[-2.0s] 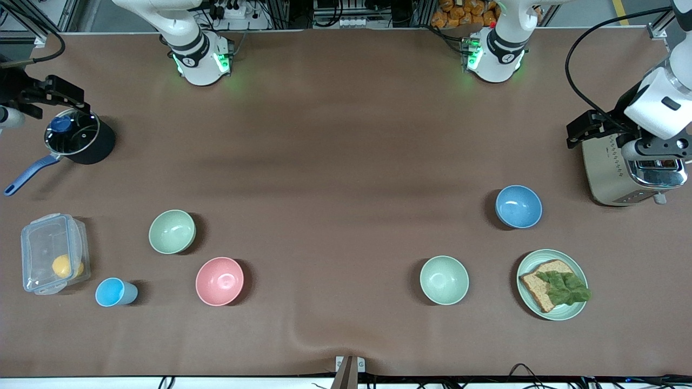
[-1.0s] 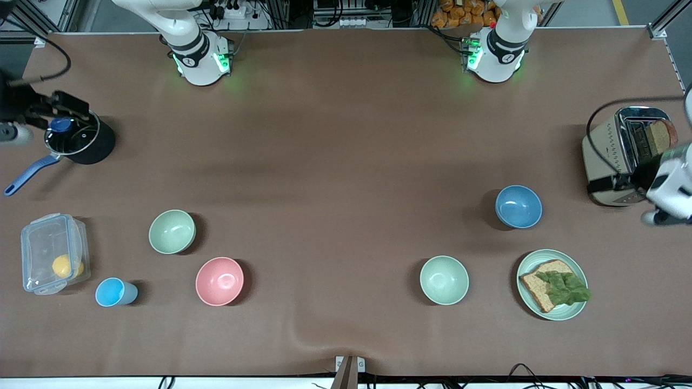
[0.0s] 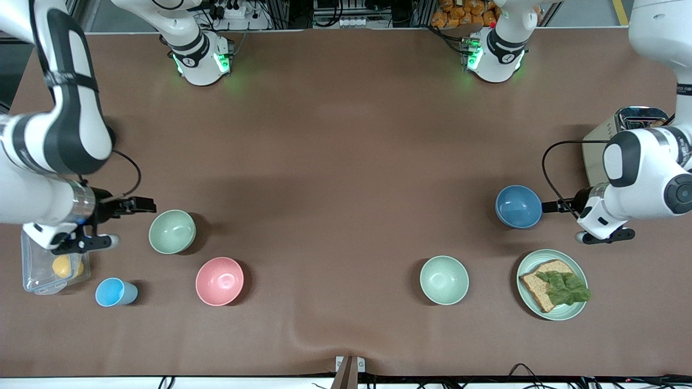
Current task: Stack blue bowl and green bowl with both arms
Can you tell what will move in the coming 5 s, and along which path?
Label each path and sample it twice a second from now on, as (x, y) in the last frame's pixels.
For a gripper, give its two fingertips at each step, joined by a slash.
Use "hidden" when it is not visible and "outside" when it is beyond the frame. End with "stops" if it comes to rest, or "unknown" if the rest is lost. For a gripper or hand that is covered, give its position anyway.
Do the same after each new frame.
green bowl: (172, 231) (172, 231) (172, 231) (171, 231) (169, 231) (169, 231) (172, 230) (186, 224) (205, 215) (272, 203) (343, 191)
robot's left gripper: (544, 208)/(573, 205) (536, 211)/(560, 207) (534, 211)/(551, 209) (535, 210)/(545, 209) (535, 210)/(542, 209) (537, 210)/(539, 210) (537, 210)/(539, 210) (535, 211)/(536, 211) (538, 213)/(539, 213) (540, 214)/(541, 214) (545, 214)/(546, 214)
robot's right gripper: (120, 214)/(153, 209) (141, 231)/(172, 224) (152, 232)/(178, 225) (151, 240)/(177, 231) (146, 245)/(172, 235) (143, 247)/(167, 235) (155, 243)/(163, 238) (162, 235)/(163, 234) (194, 229)/(195, 228) (270, 213)/(271, 212) (345, 194)/(346, 194)

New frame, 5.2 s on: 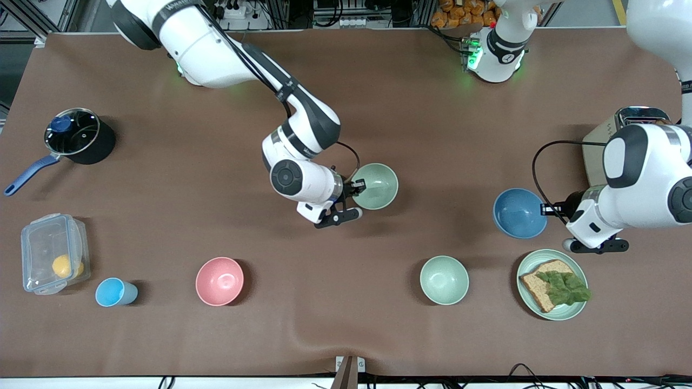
green bowl: (374, 186) (375, 192) (375, 198) (375, 202) (375, 202) (375, 202) (375, 202) (375, 202) (375, 202) hidden hidden
blue bowl: (520, 213) (496, 208) (471, 202) (442, 199) (409, 200) (396, 200) (393, 200) (384, 199) (378, 199) stops
robot's left gripper: (543, 212)/(545, 212) (517, 202)/(519, 202) (493, 197)/(495, 197) (465, 194)/(466, 194) (422, 191)/(423, 190) (417, 190)/(418, 190) (411, 189)/(413, 188) (403, 188)/(405, 188) (397, 189)/(398, 189) stops
robot's right gripper: (356, 193)/(357, 193) (359, 199)/(360, 199) (356, 204)/(358, 203) (340, 212)/(362, 206) (316, 215)/(344, 216) (319, 207)/(340, 225) (328, 213)/(340, 238) (331, 215)/(343, 239) (341, 207)/(353, 232) (345, 204)/(357, 228) (346, 203)/(358, 227)

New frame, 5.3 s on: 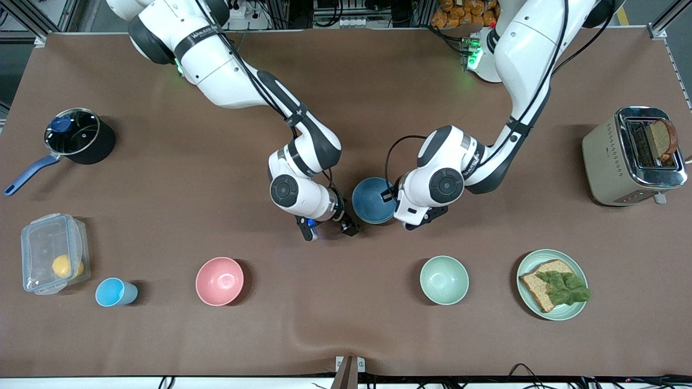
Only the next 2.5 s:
robot's left gripper: (392, 189)/(393, 189) (385, 195)/(399, 188) (409, 214)/(436, 200) (478, 204)/(511, 188) (561, 177)/(605, 169) (576, 167)/(619, 160)
robot's right gripper: (346, 203)/(358, 227) (345, 203)/(357, 226) (337, 205)/(351, 227) (292, 215)/(312, 234) (177, 212)/(207, 220) (80, 180)/(120, 178)

